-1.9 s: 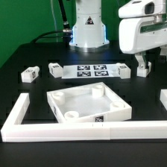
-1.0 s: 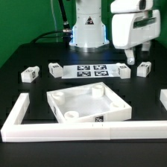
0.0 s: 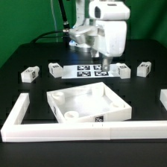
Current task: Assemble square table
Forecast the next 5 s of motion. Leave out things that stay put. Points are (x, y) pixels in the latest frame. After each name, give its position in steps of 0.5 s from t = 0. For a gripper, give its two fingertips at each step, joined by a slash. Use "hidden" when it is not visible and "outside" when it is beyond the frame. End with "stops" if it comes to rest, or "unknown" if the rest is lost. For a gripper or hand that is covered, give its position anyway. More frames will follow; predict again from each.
white square tabletop: (87, 104) (87, 104) (87, 104) (88, 104) (88, 105) (127, 107) (136, 107) stops
gripper: (103, 71)/(94, 65) (89, 89)/(81, 79) (85, 97)/(79, 87) (82, 93)/(81, 91) (82, 92)/(81, 91) (122, 94)/(121, 93) (133, 94)/(133, 93) (134, 99)/(131, 88) (135, 101)/(131, 87) (134, 84)/(134, 72) (147, 67)/(158, 60)

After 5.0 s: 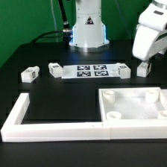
white table leg: (144, 69) (144, 69) (144, 69) (144, 69) (144, 69) (144, 69) (144, 69) (145, 70) (145, 69) (144, 65) (143, 54)
gripper: (147, 67)/(158, 60) (143, 62)/(162, 60) (139, 58)/(162, 59) (135, 60)/(155, 62) (134, 62)/(154, 65) (137, 63)/(156, 67) (138, 65)/(157, 69) (141, 67)/(153, 70) (143, 68)/(151, 70) (139, 60)/(148, 61) (141, 54)/(150, 55)

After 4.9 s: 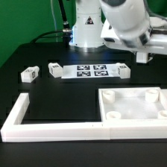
white table leg: (143, 56) (145, 49) (146, 46) (154, 53) (162, 59) (162, 63) (160, 67) (163, 76) (164, 84) (165, 91) (166, 96)
gripper: (140, 54)/(149, 55) (136, 46)/(146, 45) (141, 44)/(152, 43) (146, 51)/(159, 49) (154, 57)/(166, 55) (158, 60)/outside (153, 64)/(166, 63) (154, 71)/outside (160, 78)/outside (159, 87)/outside (161, 92)/outside

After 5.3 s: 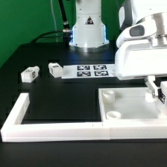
gripper: (162, 96)/outside (161, 97)/outside (153, 98)/outside (152, 96)/outside (153, 91)/outside (153, 97)/outside (158, 96)/outside (161, 95)/outside (162, 93)/outside (157, 93)/outside (146, 96)/outside

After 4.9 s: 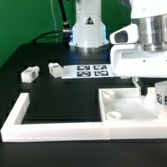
gripper: (146, 95)/outside (155, 94)/outside (161, 93)/outside (163, 92)/outside (162, 91)/outside (156, 93)/outside (153, 99)/outside (161, 98)/outside (163, 95)/outside (161, 93)/outside (156, 94)/outside

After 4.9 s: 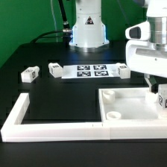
gripper: (157, 93)/outside (151, 96)/outside (161, 97)/outside (160, 96)/outside (159, 94)/outside outside/(166, 98) (166, 90)/outside (161, 92)/outside (157, 97)/outside (162, 97)/outside (166, 97)/outside

